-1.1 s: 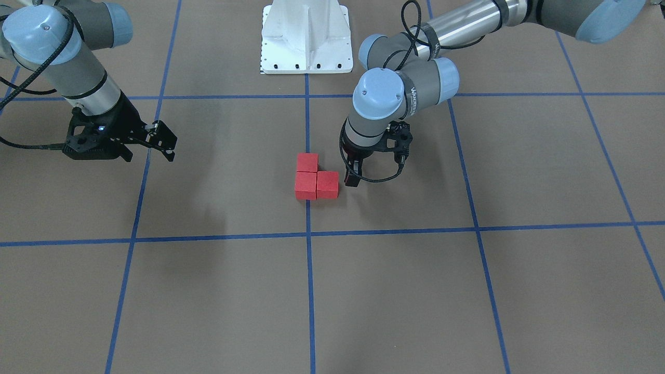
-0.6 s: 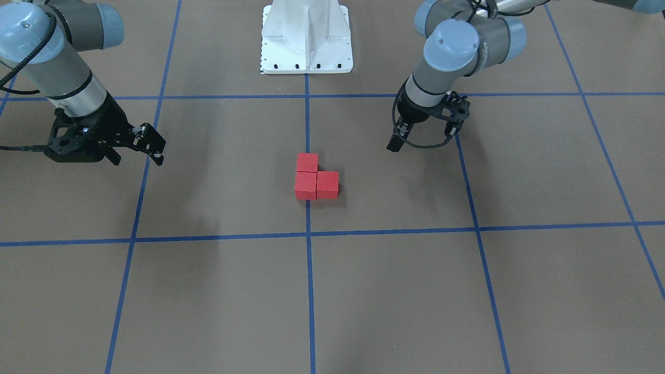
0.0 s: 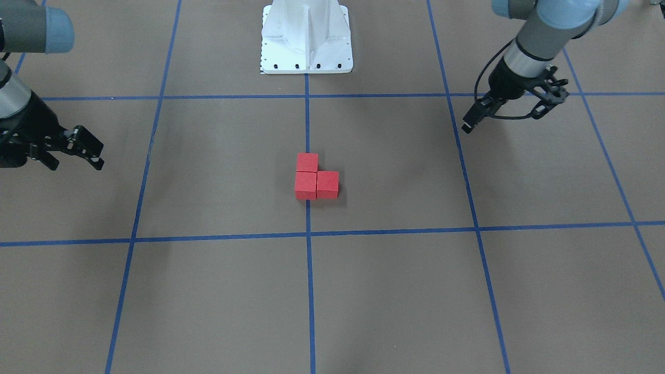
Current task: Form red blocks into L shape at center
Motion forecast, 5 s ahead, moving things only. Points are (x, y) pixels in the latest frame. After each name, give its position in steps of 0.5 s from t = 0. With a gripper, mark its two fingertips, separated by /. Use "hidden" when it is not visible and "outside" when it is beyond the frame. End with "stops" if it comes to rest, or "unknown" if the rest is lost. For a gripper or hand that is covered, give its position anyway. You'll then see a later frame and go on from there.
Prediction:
robot's left gripper: (492, 115)/(468, 131) (598, 126)/(566, 131) outside/(635, 134) outside/(643, 136) outside/(645, 135) outside/(655, 131) outside outside outside outside outside
robot's right gripper: (98, 167)/(55, 167) (9, 173)/outside outside outside outside outside outside outside stops

